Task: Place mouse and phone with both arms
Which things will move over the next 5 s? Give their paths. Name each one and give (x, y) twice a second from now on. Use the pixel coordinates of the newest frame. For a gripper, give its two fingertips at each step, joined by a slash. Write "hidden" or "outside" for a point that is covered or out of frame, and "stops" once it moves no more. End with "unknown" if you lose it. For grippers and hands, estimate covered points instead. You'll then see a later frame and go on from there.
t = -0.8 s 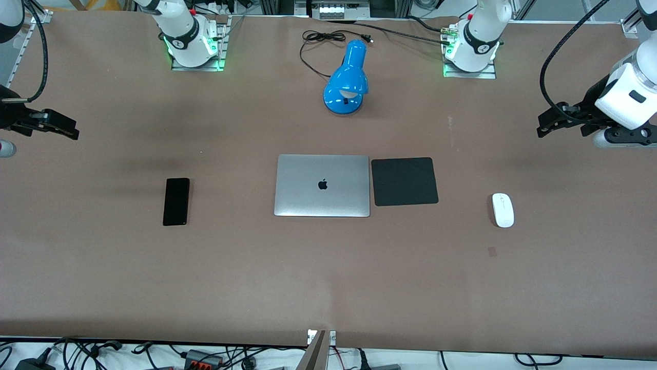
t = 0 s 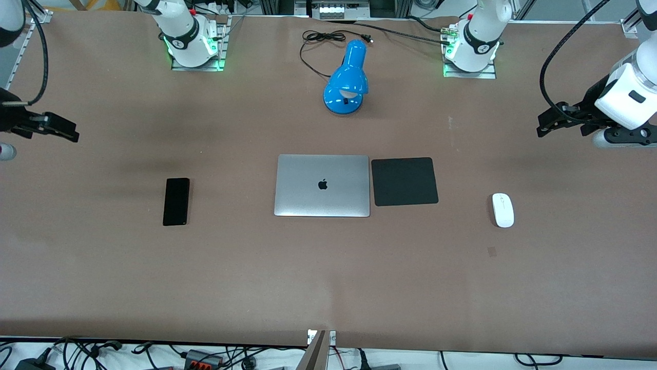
black smartphone: (177, 201) (177, 201) (177, 201) (177, 201) (177, 201) (177, 201) (175, 201) (189, 201) (225, 198) (245, 191) (248, 190)
white computer mouse: (503, 210) (503, 210) (503, 210) (503, 210) (503, 210) (503, 210) (502, 210) (502, 205) (499, 192) (467, 185) (434, 186)
robot's left gripper: (539, 134)/(579, 133) (533, 130)/(572, 130) (532, 129)/(570, 128) (512, 177)/(544, 175) (500, 211)/(529, 210) (492, 219)/(518, 218) (490, 215)/(509, 214) (493, 210)/(511, 210) (489, 197)/(510, 198) (459, 187)/(479, 188) (420, 190)/(439, 192)
robot's right gripper: (34, 135)/(76, 138) (93, 183)/(128, 183) (137, 196)/(167, 196) (153, 191)/(180, 191) (157, 189)/(183, 189) (161, 190)/(187, 190) (163, 189)/(188, 190) (167, 190)/(188, 191) (223, 183)/(244, 184) (236, 176)/(256, 179) (237, 178)/(261, 179)

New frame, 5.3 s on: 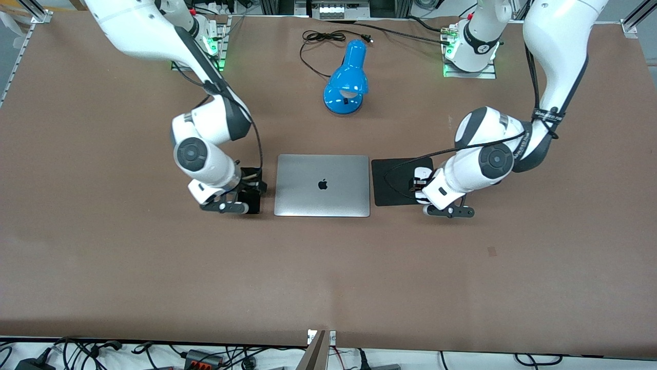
white computer mouse: (423, 185) (414, 186) (407, 186) stops
robot's left gripper: (413, 189)/(431, 190) (405, 190)/(421, 191) (398, 190)/(414, 191) (393, 190)/(417, 191) (415, 176)/(444, 177) (468, 149)/(504, 150) (518, 133)/(557, 136) (528, 126)/(568, 124) (536, 128)/(576, 126) (531, 124)/(572, 123) (532, 124)/(573, 122)
robot's right gripper: (233, 190)/(259, 192) (170, 197)/(200, 204) (92, 174)/(127, 180) (51, 167)/(88, 172) (38, 145)/(77, 150) (41, 142)/(80, 146) stops

